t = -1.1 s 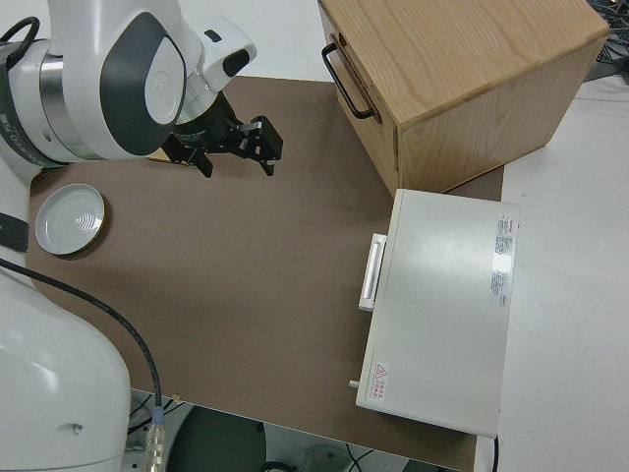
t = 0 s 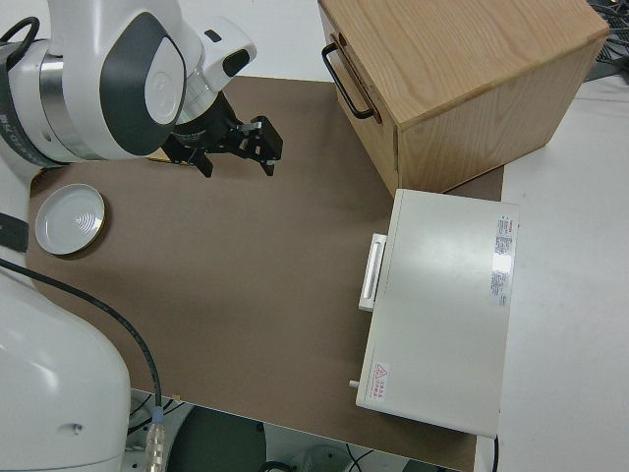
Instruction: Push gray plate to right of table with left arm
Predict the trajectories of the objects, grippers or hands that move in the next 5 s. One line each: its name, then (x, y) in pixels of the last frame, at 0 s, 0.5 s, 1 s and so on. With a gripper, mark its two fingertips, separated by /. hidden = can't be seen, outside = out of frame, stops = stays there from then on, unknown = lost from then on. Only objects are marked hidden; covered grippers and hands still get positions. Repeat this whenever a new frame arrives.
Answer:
gray plate: (70, 219) (70, 219) (70, 219) (70, 219) (70, 220) (71, 223) (71, 226) (80, 230) (98, 234) (116, 238) (141, 246)
left gripper: outside outside outside outside (43, 216)/(40, 221) (44, 221)/(41, 226) (46, 226)/(43, 231) (55, 231)/(52, 236) (71, 236)/(68, 241) (87, 241)/(85, 247) (111, 252)/(109, 258)

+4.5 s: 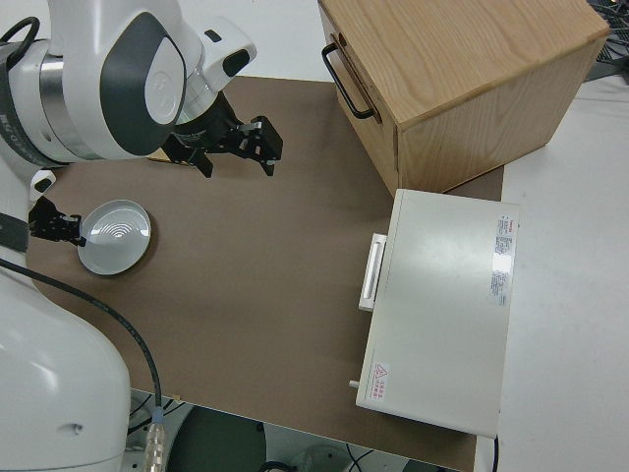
gray plate: (114, 237) (139, 246) (164, 255) (185, 261) (199, 261) (206, 263) (213, 265) (219, 266) stops
left gripper: (85, 240)/(84, 246) (109, 251)/(108, 257) (133, 263)/(132, 269) (154, 270)/(153, 276) (167, 270)/(165, 276) (169, 276)/(155, 284) (170, 281)/(144, 291) (168, 284)/(131, 295) (110, 249)/(73, 257) (79, 231)/(42, 237) outside

